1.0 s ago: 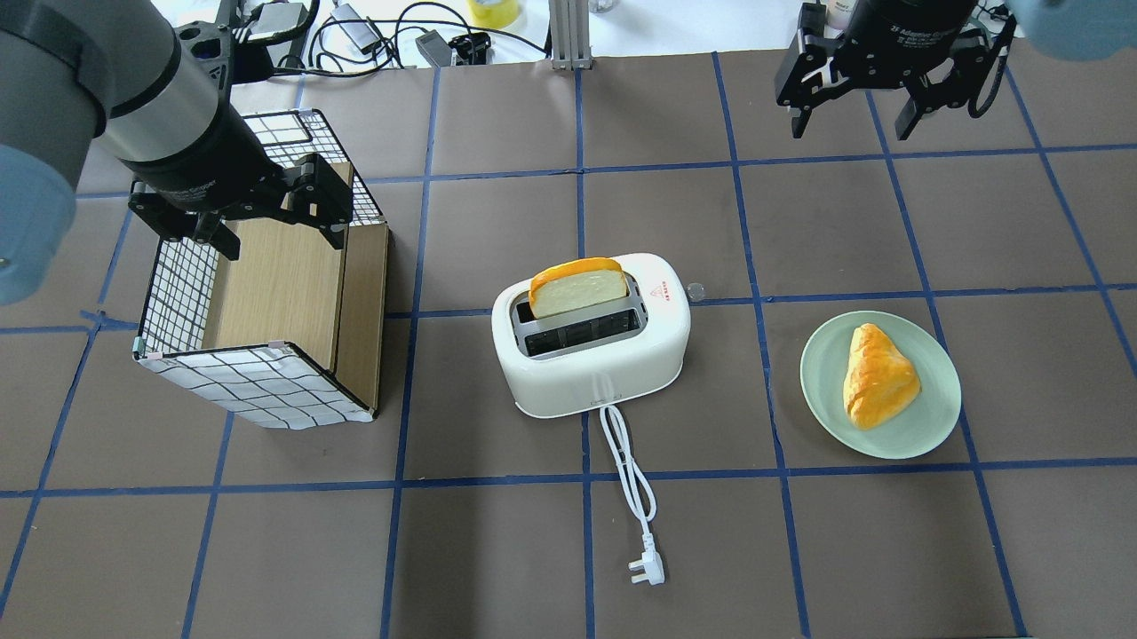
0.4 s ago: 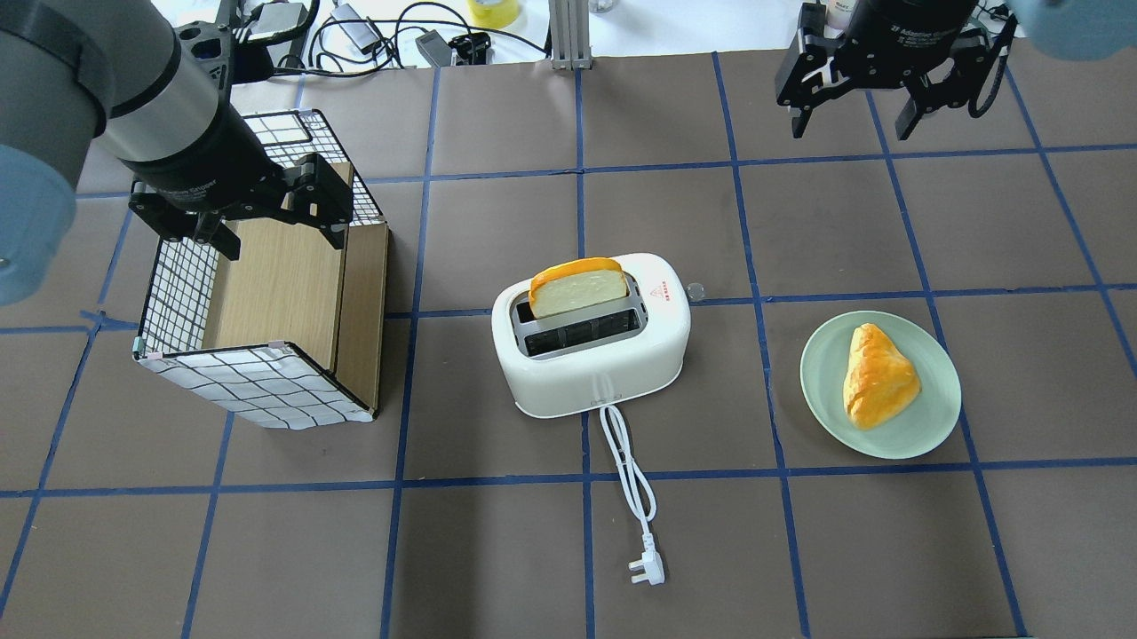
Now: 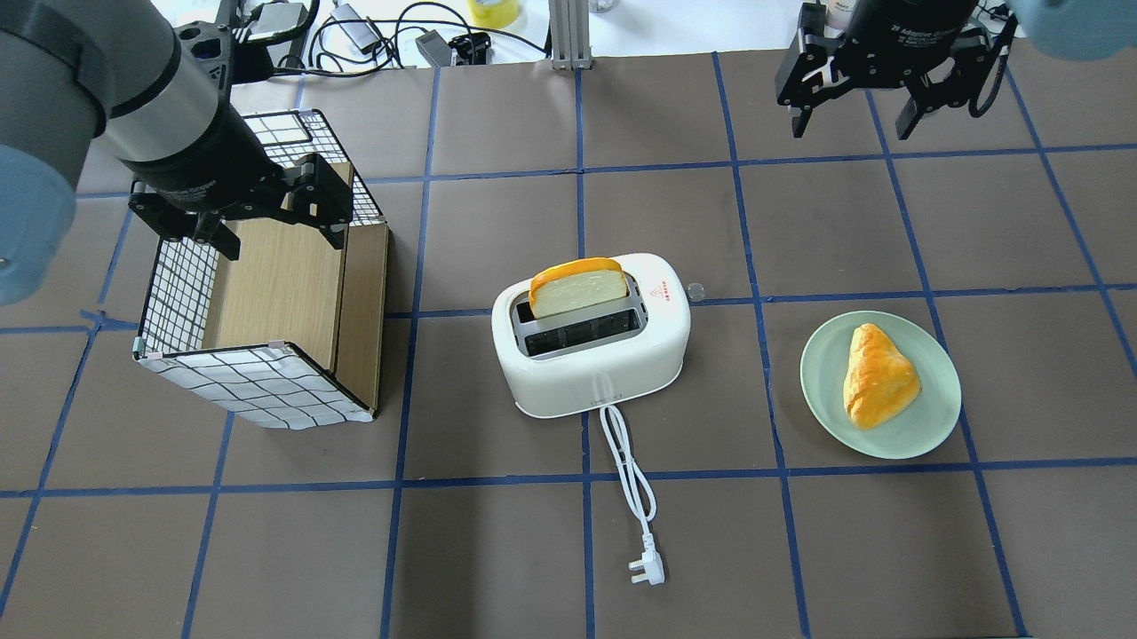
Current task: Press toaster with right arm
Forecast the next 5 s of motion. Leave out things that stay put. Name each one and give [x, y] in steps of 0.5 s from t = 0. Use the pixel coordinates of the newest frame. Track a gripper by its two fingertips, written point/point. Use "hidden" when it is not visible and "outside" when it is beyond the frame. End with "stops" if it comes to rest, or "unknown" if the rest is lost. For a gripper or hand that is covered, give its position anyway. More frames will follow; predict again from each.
robot's right gripper: [803, 129]/[900, 132] [805, 130]/[896, 133] [814, 132]/[881, 134] [838, 136]/[838, 136] [775, 152]/[775, 152] [732, 212]/[732, 212] [705, 244]/[705, 244] [699, 264]/[699, 264] [697, 274]/[697, 274] [697, 282]/[697, 282] [696, 287]/[696, 287]

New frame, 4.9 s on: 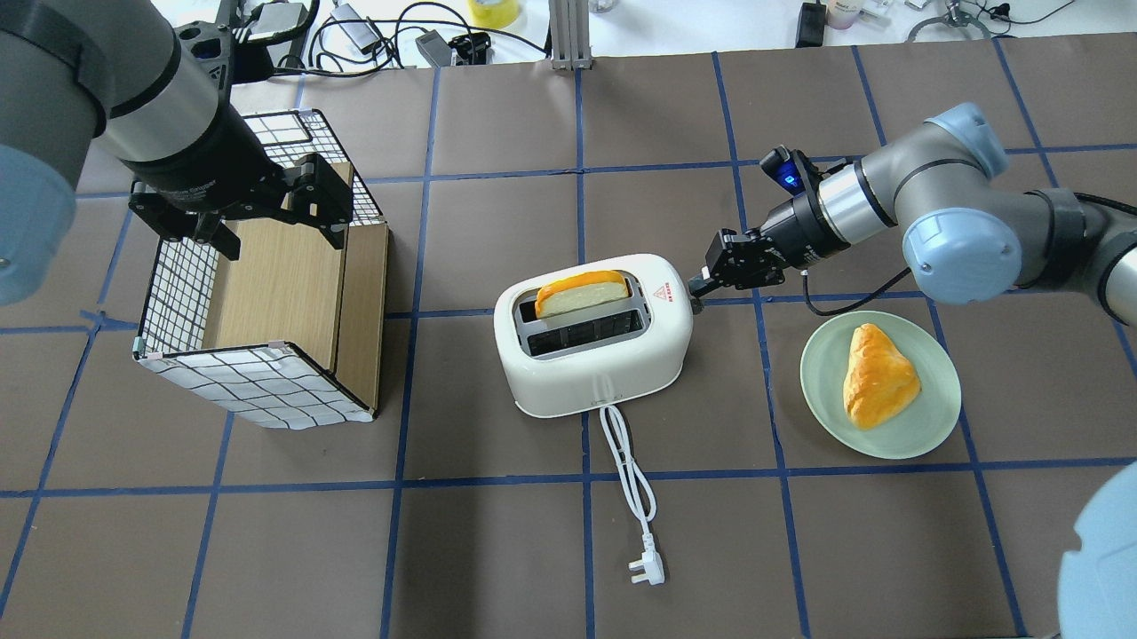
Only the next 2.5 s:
robot's right gripper: [696, 286]/[696, 286] [697, 285]/[697, 285] [714, 261]/[714, 261] [769, 211]/[769, 211] [820, 168]/[838, 170] [799, 139]/[898, 140]

